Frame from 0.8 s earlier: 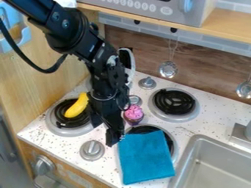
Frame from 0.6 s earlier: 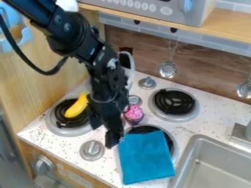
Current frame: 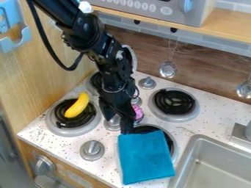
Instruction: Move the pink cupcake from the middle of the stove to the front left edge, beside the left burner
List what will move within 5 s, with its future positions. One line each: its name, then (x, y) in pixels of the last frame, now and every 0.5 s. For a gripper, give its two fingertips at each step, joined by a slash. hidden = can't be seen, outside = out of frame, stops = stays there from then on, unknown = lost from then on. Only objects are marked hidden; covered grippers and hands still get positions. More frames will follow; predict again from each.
pink cupcake: (133, 115) (133, 115) (133, 115) (135, 113) (136, 114) (131, 109) (103, 112) (70, 117) (68, 121) (73, 125) (78, 129)
black robot gripper: (108, 120)/(124, 134) (118, 114)/(135, 125) (124, 111)/(141, 120) (126, 110)/(142, 119) (127, 112)/(144, 120) (121, 108)/(139, 116) (93, 111)/(111, 118) (59, 116)/(78, 123) (57, 120)/(76, 127) (62, 123)/(81, 131) (68, 126)/(86, 134)

